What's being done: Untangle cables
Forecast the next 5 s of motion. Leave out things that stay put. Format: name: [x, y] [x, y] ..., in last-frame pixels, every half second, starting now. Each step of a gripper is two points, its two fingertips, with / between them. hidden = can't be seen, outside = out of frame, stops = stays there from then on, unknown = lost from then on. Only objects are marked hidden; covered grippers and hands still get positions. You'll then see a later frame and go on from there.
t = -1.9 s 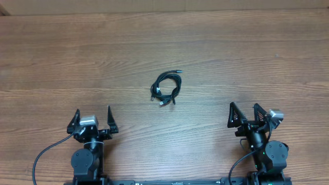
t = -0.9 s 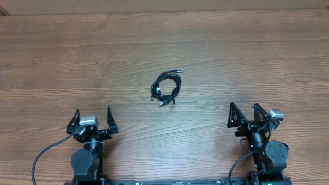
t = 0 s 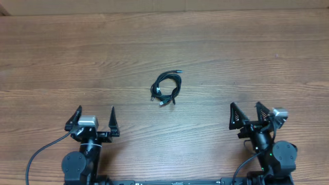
black cable bundle: [167, 87] [167, 87] [167, 87] [167, 87] [167, 87] [167, 87] [167, 90] [173, 74] [175, 68] [178, 69] [191, 78]
robot's left gripper: [82, 107]/[112, 107] [91, 73]/[121, 77] [105, 63]/[130, 64] [126, 45]/[149, 39] [167, 79]/[179, 72] [151, 94]/[163, 85] [154, 102]/[163, 96] [158, 84]/[158, 84] [169, 63]/[169, 63] [167, 66]/[167, 66] [180, 60]/[180, 60]
robot's right gripper: [233, 103]/[255, 102] [234, 89]/[260, 89] [216, 76]/[237, 79] [219, 76]/[237, 83] [233, 66]/[253, 77] [233, 68]/[253, 80] [232, 69]/[253, 80] [230, 65]/[250, 76] [200, 67]/[218, 72] [192, 75]/[208, 82] [194, 75]/[209, 83]

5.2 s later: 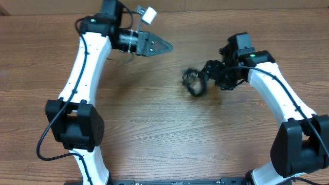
black cable bundle: [195, 82] [195, 85] [195, 85] [198, 86] [195, 75] [185, 59] [183, 60] [174, 62] [175, 58] [176, 60] [176, 62]
robot's left gripper: [172, 47]/[172, 47] [170, 57]/[177, 57] [177, 84]/[181, 83] [180, 83]/[184, 83] [184, 70]/[184, 70] [177, 52]/[177, 52] [180, 52]/[181, 52] [177, 47]/[177, 47] [177, 47]/[177, 47] [177, 49]/[177, 49] [177, 51]/[177, 51]
robot's right gripper: [199, 76]/[214, 83] [221, 66]/[236, 77] [226, 68]/[243, 79] [225, 69]/[243, 81] [219, 64]/[236, 75] [191, 54]/[202, 63] [186, 51]/[194, 58] [187, 63]/[193, 68] [186, 61]/[197, 64] [193, 55]/[206, 61] [201, 59]/[217, 63]

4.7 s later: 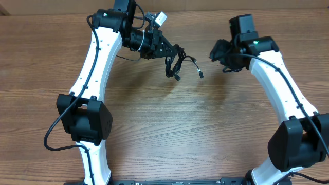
black cable bundle: [177, 62] [175, 61] [165, 71] [168, 71] [173, 75] [177, 78] [179, 77] [179, 77] [180, 77] [182, 74] [183, 71]
robot's left gripper: [177, 52]/[177, 52] [177, 48]/[177, 47] [164, 54]/[164, 54] [162, 56]/[162, 56] [143, 53]/[145, 52] [161, 51]/[161, 51] [170, 56]/[170, 56] [171, 59]/[171, 59] [173, 64]/[174, 64] [166, 66]/[166, 66] [149, 59]/[168, 63]
robot's right gripper: [212, 54]/[226, 62] [188, 60]/[203, 62] [166, 70]/[183, 64] [163, 72]/[180, 69] [178, 78]/[178, 78] [180, 75]/[181, 76] [181, 75]/[181, 75] [181, 75]/[181, 75] [181, 75]/[181, 75] [179, 76]/[180, 76] [185, 70]/[185, 70]

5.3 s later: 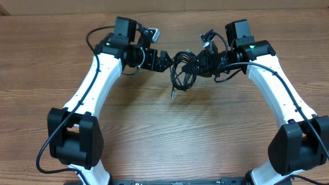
black cable bundle: [184, 71] [186, 71] [181, 69] [168, 56] [167, 37] [164, 31] [166, 30] [163, 30] [156, 34] [156, 42] [161, 50]
robot's left gripper: [153, 60]/[172, 62] [163, 66]/[181, 67] [176, 69]/[177, 69] [142, 52]/[143, 52] [147, 31]/[147, 31] [155, 34]/[156, 34] [160, 35]/[160, 35] [155, 32]/[155, 32] [141, 41]/[141, 41] [145, 51]/[145, 51] [154, 53]/[154, 53]
robot's right gripper: [184, 70]/[185, 70] [184, 70]/[185, 70] [195, 74]/[196, 75] [195, 58]/[210, 63] [196, 34]/[205, 37] [161, 45]/[166, 40] [168, 28]/[177, 30] [201, 51]/[210, 55] [176, 57]/[188, 57] [168, 49]/[179, 55] [172, 59]/[173, 60]

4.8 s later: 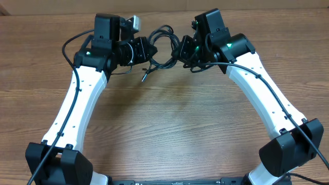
black cable bundle: [162, 49] [157, 52] [145, 39] [143, 35] [141, 32] [142, 34] [143, 36] [143, 38] [140, 40] [142, 37] [141, 37]
robot's left gripper: [155, 50]/[155, 49] [148, 53]/[148, 53] [139, 44]/[139, 44] [139, 44]/[139, 44] [139, 44]/[139, 43] [141, 45]/[141, 45] [143, 46]/[143, 45] [136, 47]/[137, 46] [135, 50]/[135, 50] [142, 46]/[142, 45] [144, 46]/[144, 45]
robot's right gripper: [175, 56]/[177, 57] [193, 51]/[198, 53] [155, 54]/[165, 53] [143, 53]/[153, 53] [149, 52]/[155, 52] [147, 51]/[154, 49] [144, 52]/[147, 51] [169, 47]/[169, 47] [162, 53]/[177, 53] [151, 54]/[165, 54] [148, 53]/[154, 52]

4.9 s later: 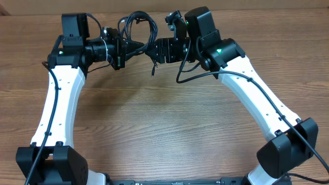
black cable bundle: [140, 35] [145, 41] [150, 46] [155, 48] [158, 52] [160, 53] [159, 54] [157, 55] [155, 56] [153, 57] [153, 59]
robot's left gripper: [143, 45]/[143, 45] [142, 47]/[142, 47] [146, 55]/[146, 55] [153, 60]/[153, 60] [155, 62]/[155, 62] [159, 58]/[159, 58] [151, 59]/[151, 59] [149, 60]/[150, 60] [150, 60]/[150, 60] [152, 58]/[152, 58] [156, 36]/[156, 36]
robot's right gripper: [147, 52]/[159, 50] [160, 56]/[160, 56] [156, 47]/[156, 47] [156, 24]/[156, 24] [159, 24]/[159, 24] [158, 49]/[158, 49] [154, 57]/[170, 59] [178, 40]/[194, 45] [170, 62]/[170, 62] [158, 69]/[158, 69] [158, 64]/[159, 64]

